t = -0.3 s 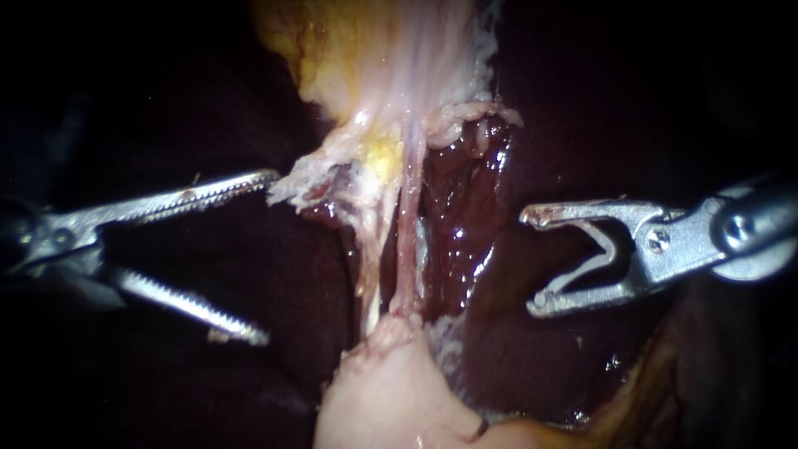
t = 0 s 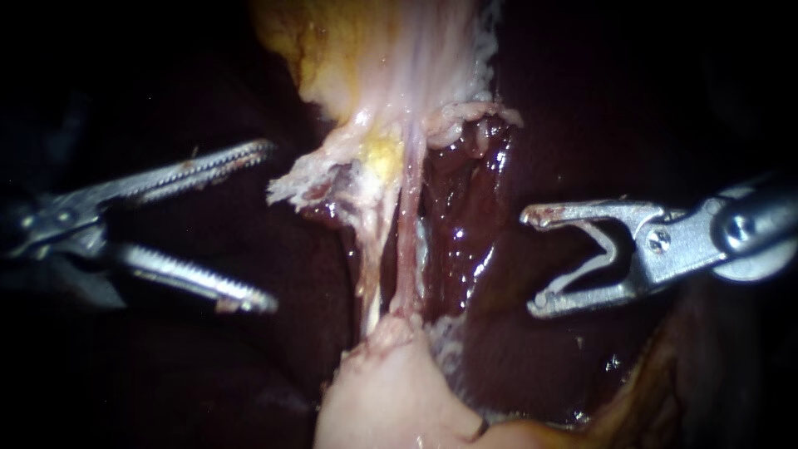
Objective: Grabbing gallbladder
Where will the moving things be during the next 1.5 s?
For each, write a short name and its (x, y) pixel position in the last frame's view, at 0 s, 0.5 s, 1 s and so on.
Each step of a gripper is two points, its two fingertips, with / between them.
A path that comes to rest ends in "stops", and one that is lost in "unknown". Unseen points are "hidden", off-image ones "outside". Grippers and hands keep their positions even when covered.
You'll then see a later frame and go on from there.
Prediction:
yellow-pink gallbladder: (378, 80) (382, 79) (371, 74) (363, 70)
left gripper: (273, 148)/(276, 306) (337, 142)/(348, 234) (315, 128)/(321, 175) (297, 117)/(299, 127)

